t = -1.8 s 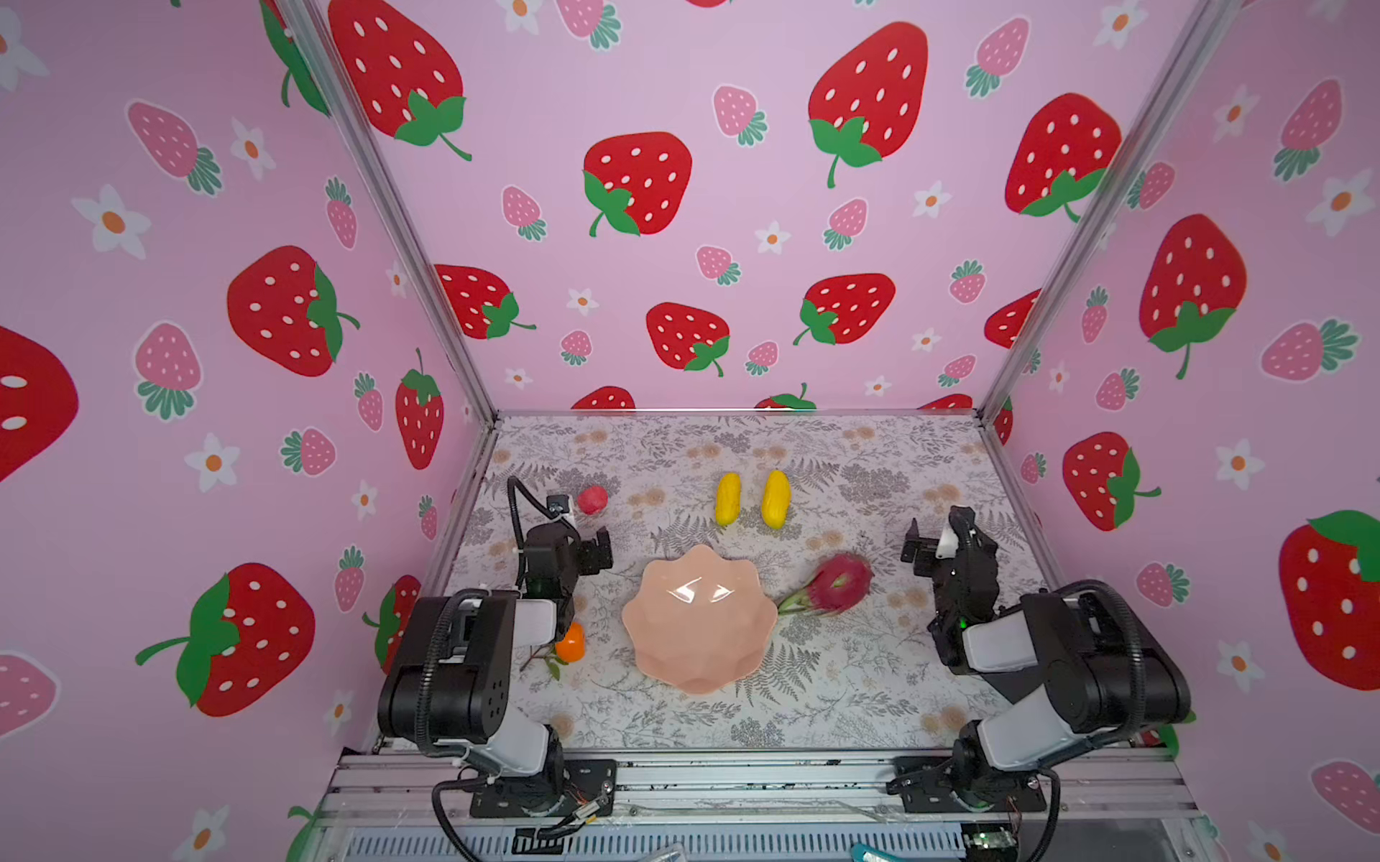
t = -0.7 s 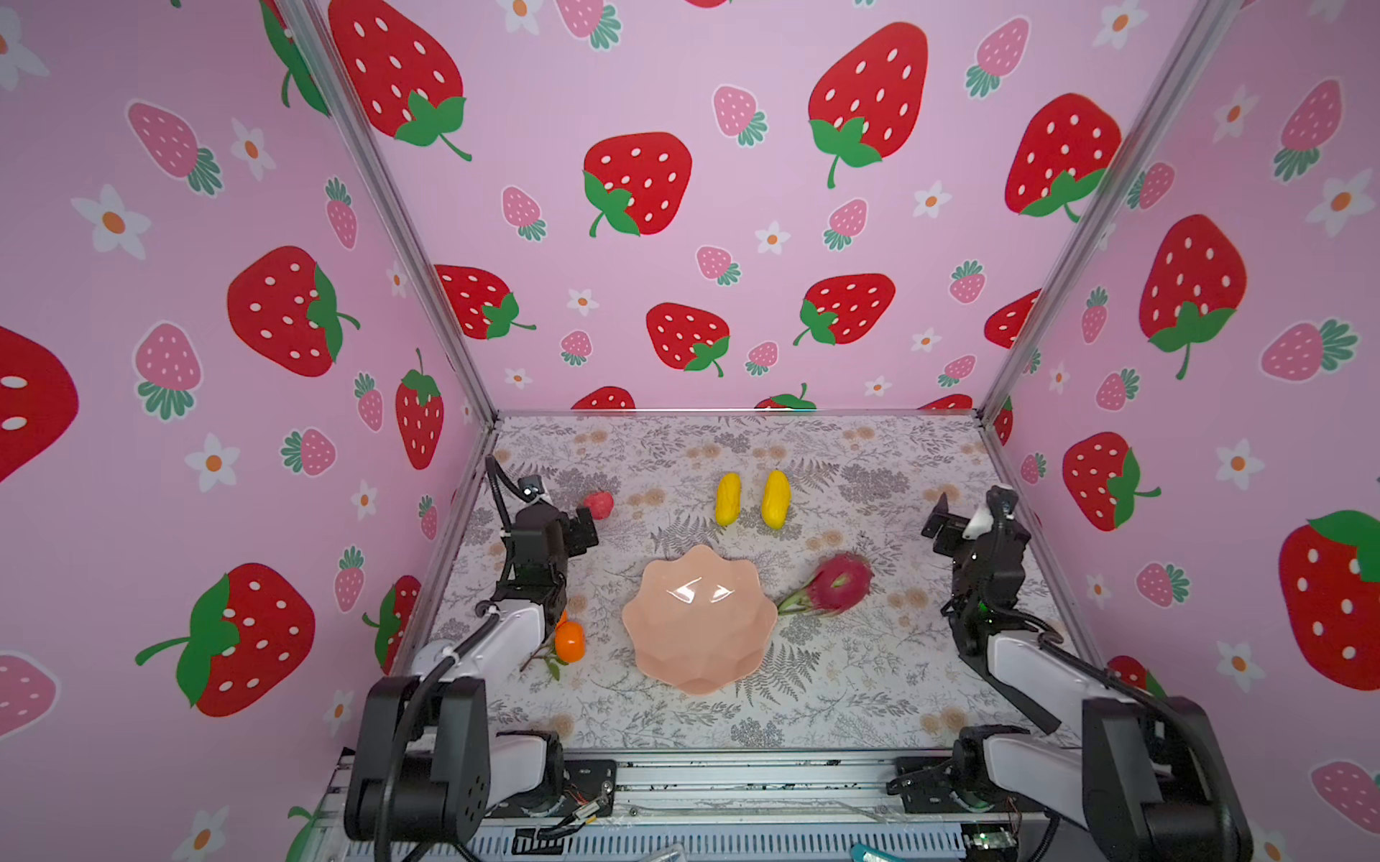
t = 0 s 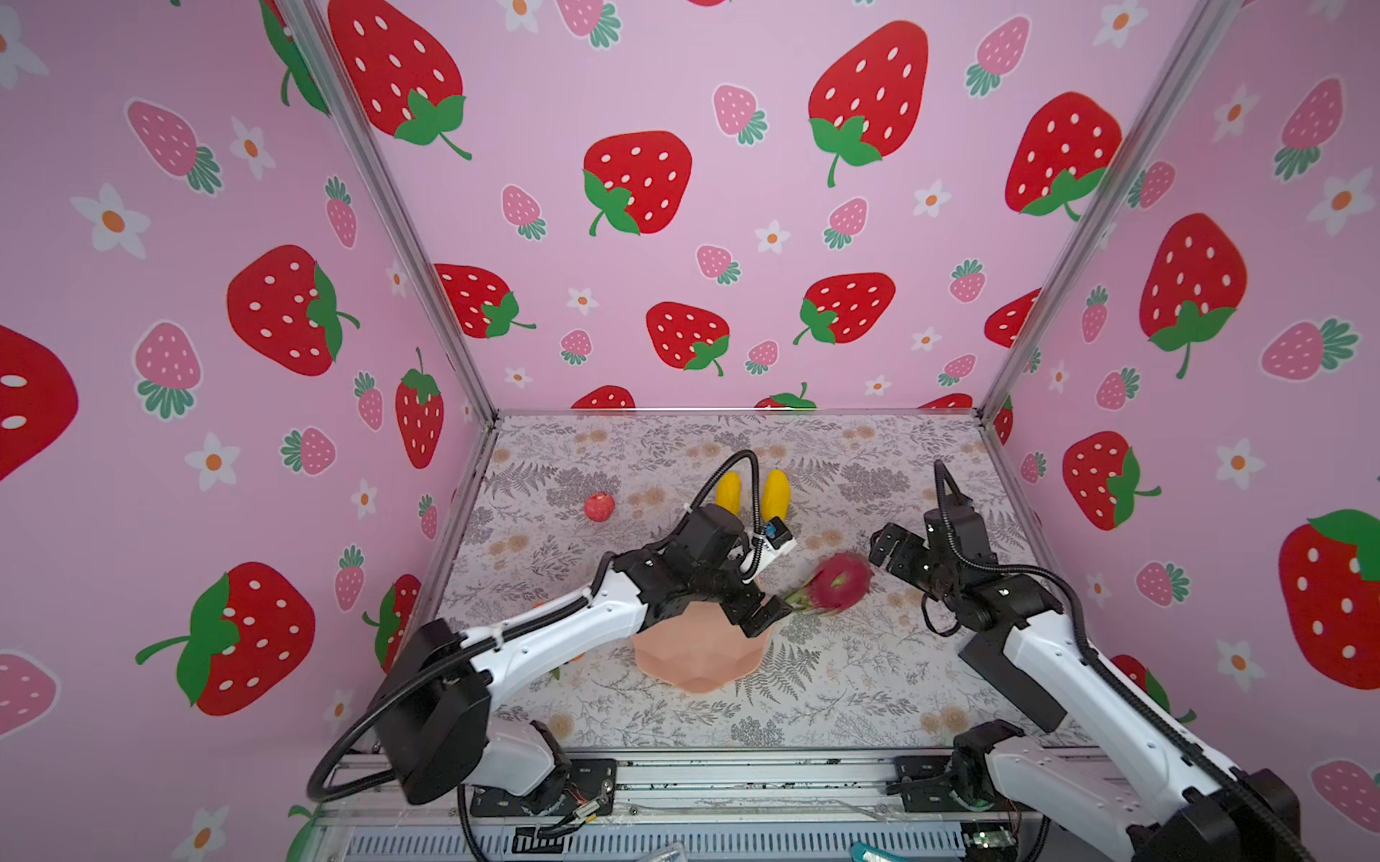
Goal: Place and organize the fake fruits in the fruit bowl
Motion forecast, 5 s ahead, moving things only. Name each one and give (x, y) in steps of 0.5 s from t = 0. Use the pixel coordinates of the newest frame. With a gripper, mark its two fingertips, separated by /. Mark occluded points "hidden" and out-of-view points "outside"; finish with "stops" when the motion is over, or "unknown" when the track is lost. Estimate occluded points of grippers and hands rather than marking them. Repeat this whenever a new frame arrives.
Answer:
pink dragon fruit with green leaves: (832, 584) (832, 584) (832, 583) (843, 557) (779, 570) (707, 601) (702, 613) stops
left gripper: (770, 571)/(789, 610) (822, 562)/(839, 604) (842, 561)/(857, 600) (845, 538)/(861, 576) (778, 550)/(805, 582) (707, 580)/(742, 603) (700, 593)/(737, 619) (691, 588)/(726, 613) (633, 577)/(670, 598) (541, 613)/(581, 625) (512, 662)/(550, 672)
right gripper: (873, 541)/(901, 530) (878, 593)/(875, 559) (886, 621)/(865, 572) (894, 621)/(866, 567) (850, 597)/(842, 548) (791, 590)/(806, 543) (783, 601)/(798, 553) (775, 600)/(791, 554) (755, 605)/(770, 558) (743, 619)/(754, 566) (749, 619)/(762, 565)

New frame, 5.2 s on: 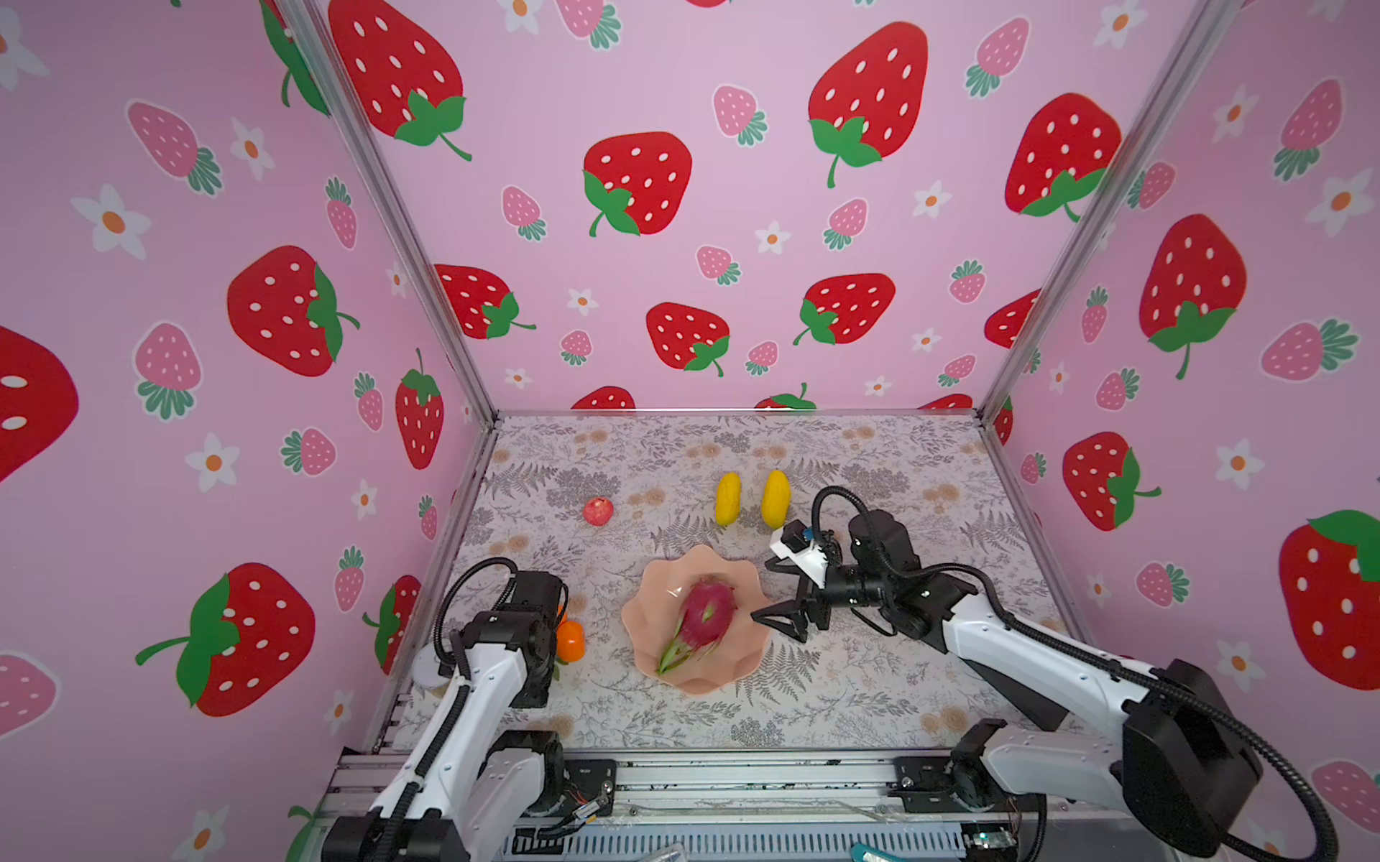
pair of oranges with leaves: (554, 634) (556, 634) (556, 634) (556, 634) (559, 632) (562, 629) (563, 627) (569, 627) (569, 627) (567, 610) (612, 556)
left gripper: (507, 677)/(543, 687) (510, 671)/(548, 675) (515, 663)/(552, 665) (517, 658)/(554, 660) (522, 656)/(554, 657) (525, 652)/(552, 652) (524, 645)/(550, 645) (530, 656)/(559, 654) (535, 651)/(556, 650) (537, 629)/(554, 629) (591, 547)/(606, 556)
right gripper: (750, 616)/(765, 565) (750, 618)/(764, 566) (750, 620)/(763, 568) (749, 622)/(762, 570) (749, 624)/(762, 573) (751, 625)/(764, 575) (761, 601)/(783, 558) (761, 603)/(781, 560) (761, 602)/(781, 560) (763, 599)/(783, 558) (781, 567)/(809, 534)

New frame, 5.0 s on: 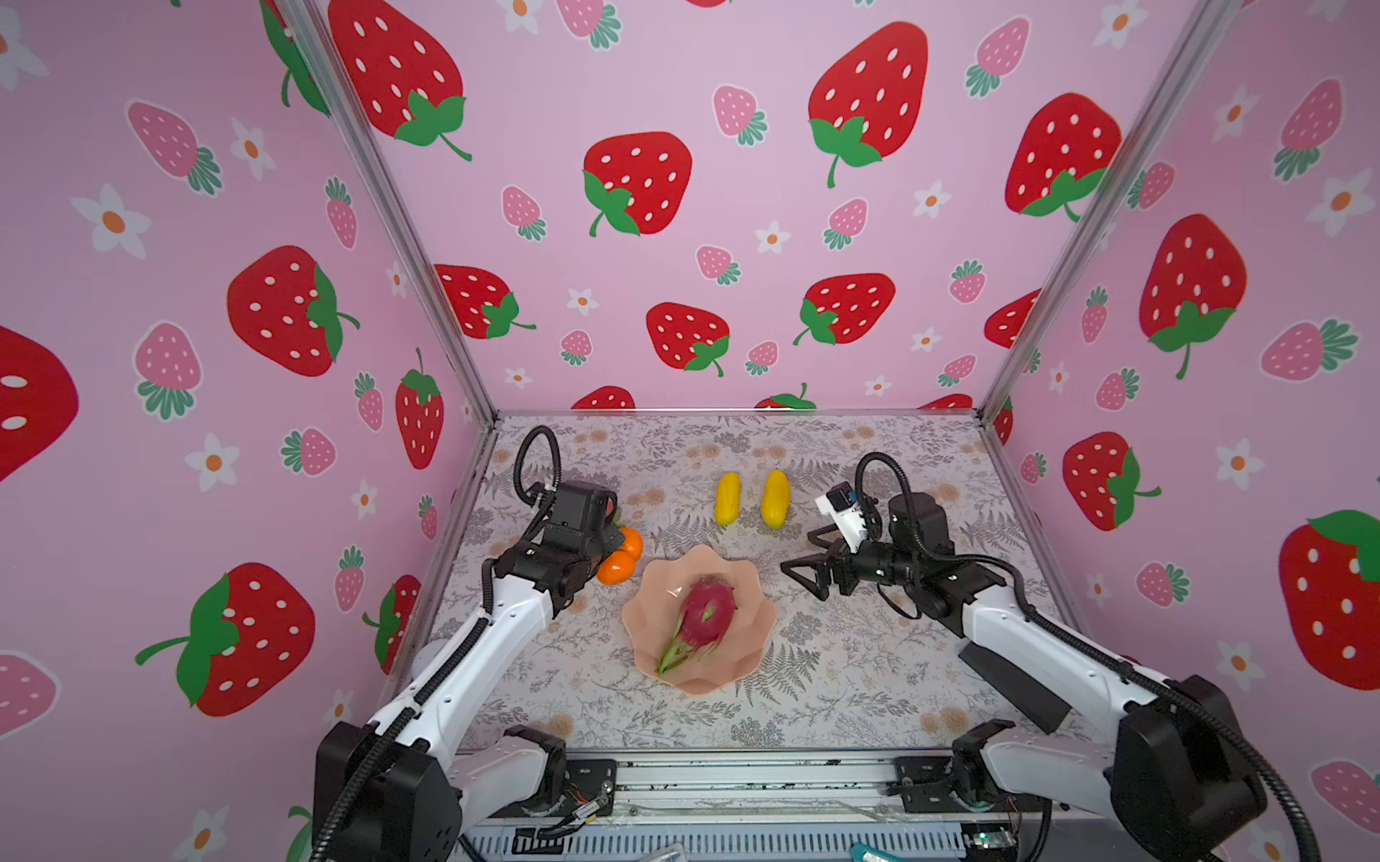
pair of oranges with leaves: (612, 556) (658, 580) (658, 606) stops
oblong yellow fruit: (774, 500) (774, 500) (774, 500) (774, 500) (774, 500) (778, 502) (777, 498) (746, 565) (747, 579) stops
left gripper: (591, 547)/(606, 556) (643, 565)/(658, 573) (643, 595)/(660, 603) (636, 578)/(673, 590) (655, 556)/(694, 565) (655, 556)/(694, 565) (649, 562)/(688, 570) (640, 573)/(679, 584) (640, 573)/(679, 584) (643, 570)/(682, 580) (649, 560)/(688, 569)
right gripper: (781, 567)/(809, 534) (781, 567)/(809, 534) (776, 556)/(806, 528) (776, 489)/(785, 472) (755, 502)/(783, 493) (765, 511)/(787, 496) (766, 509)/(788, 496) (737, 578)/(761, 560) (736, 588)/(763, 572) (734, 565)/(756, 548) (731, 491)/(737, 468)

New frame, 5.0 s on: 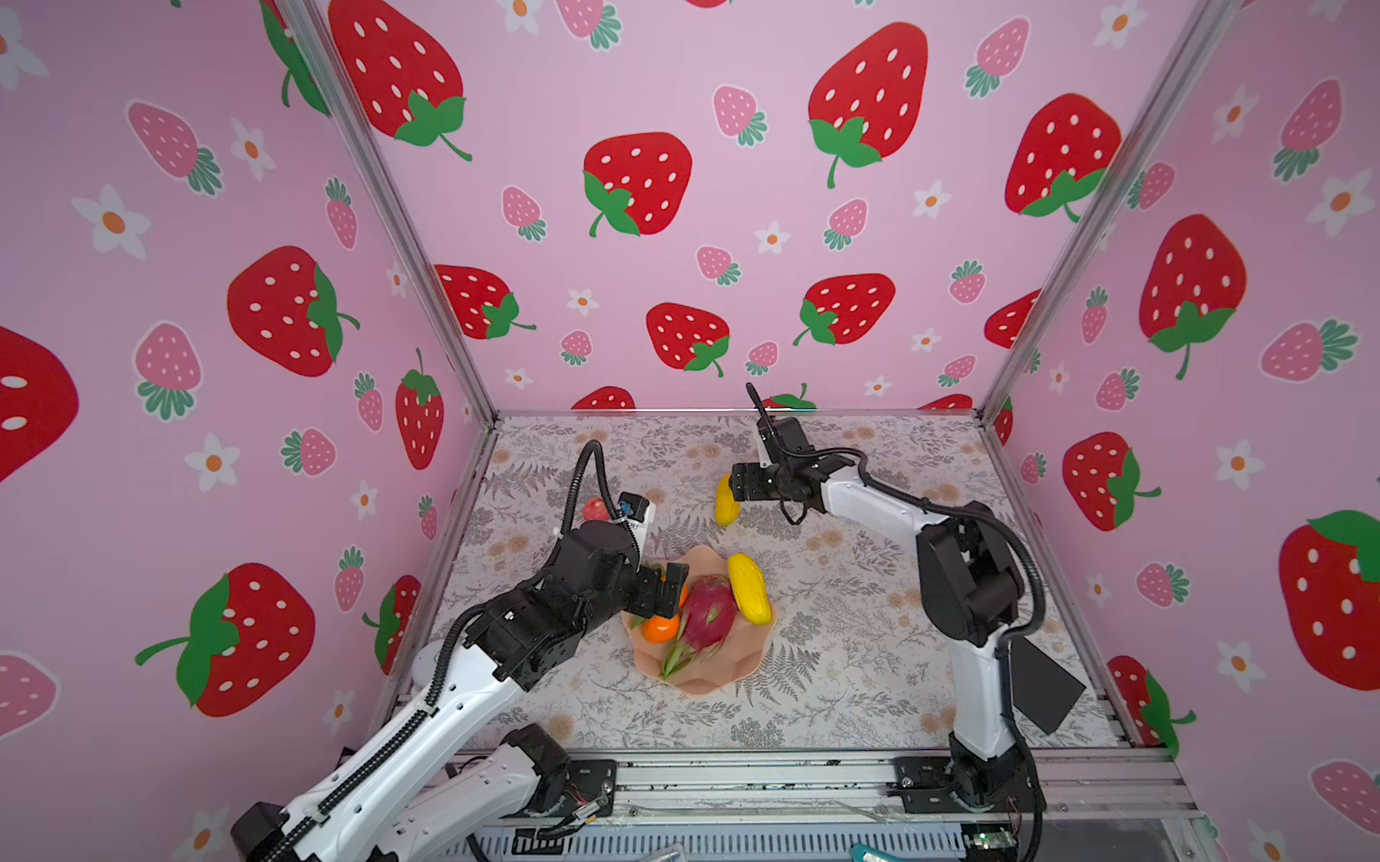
oblong yellow fruit: (729, 498) (729, 498) (731, 498) (733, 487) (729, 578) (712, 644) (709, 657) stops
left gripper: (649, 560)/(688, 569) (643, 556)/(681, 562) (640, 556)/(679, 562) (621, 565)/(660, 573) (602, 575)/(643, 582) (602, 601)/(643, 612) (617, 608)/(658, 621) (617, 608)/(658, 623) (602, 559)/(641, 565) (579, 509)/(618, 509) (584, 498)/(624, 493)
right gripper: (731, 491)/(737, 468) (718, 496)/(744, 491) (716, 502)/(742, 493) (727, 496)/(746, 483) (729, 593)/(731, 562) (722, 659)/(718, 629) (718, 672)/(712, 642) (716, 675)/(709, 642) (707, 649)/(699, 590) (708, 618)/(721, 552) (724, 623)/(739, 551)

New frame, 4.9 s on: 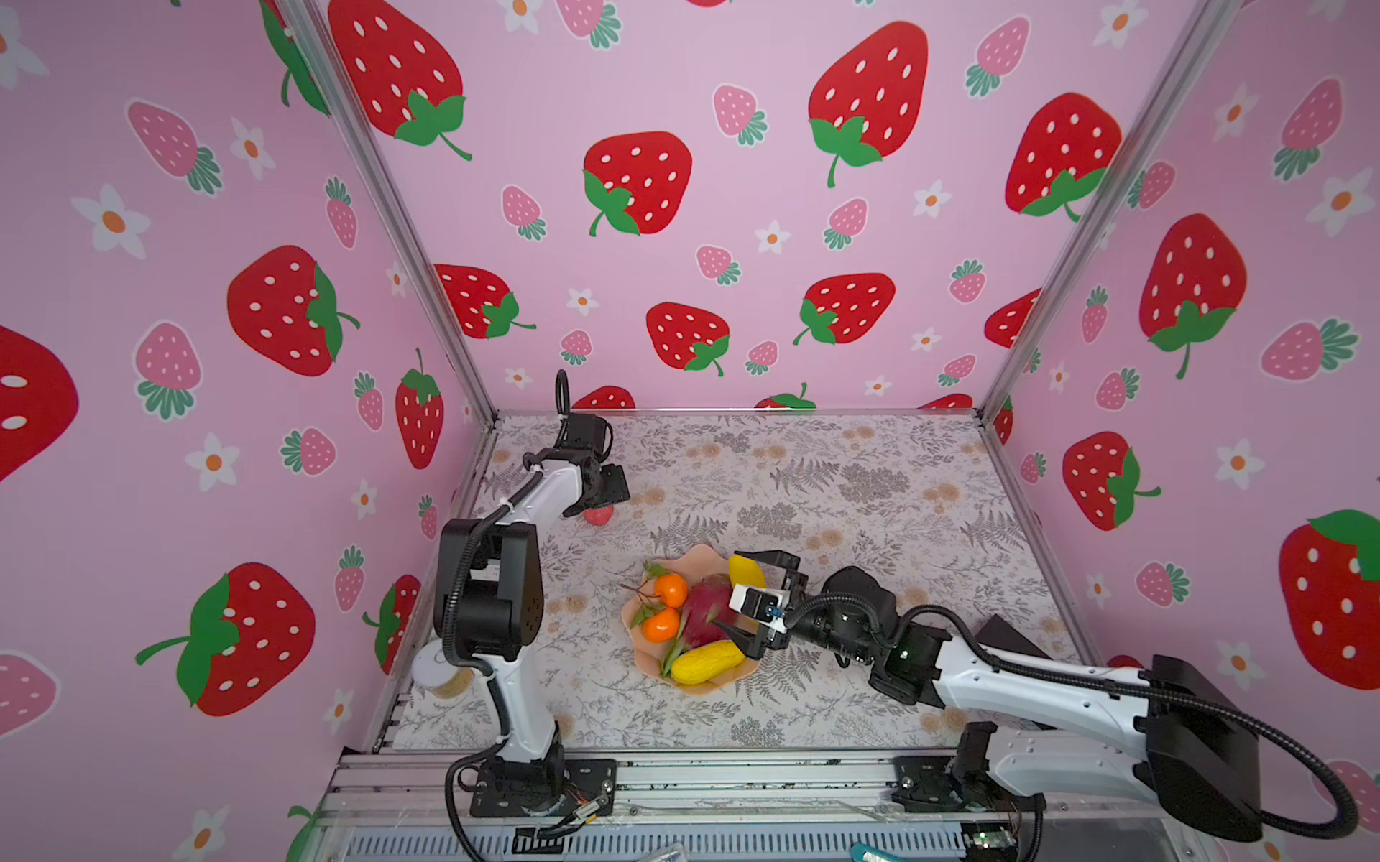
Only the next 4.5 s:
small red apple: (597, 509) (599, 510) hidden hidden hidden hidden (698, 572) stops
left gripper: (584, 496)/(625, 491) (584, 506)/(621, 502) (614, 508)/(648, 506) (657, 511)/(691, 511) (678, 543)/(709, 546) (686, 561)/(719, 566) (673, 559)/(710, 561) (633, 548)/(672, 546) (581, 549)/(623, 548) (550, 550)/(593, 550)
right gripper: (722, 627)/(735, 554) (733, 606)/(755, 538) (745, 593)/(774, 531) (754, 589)/(788, 531) (750, 595)/(783, 535) (748, 597)/(781, 537) (765, 575)/(804, 526) (814, 539)/(861, 514) (870, 535)/(916, 523) (903, 532)/(949, 528)

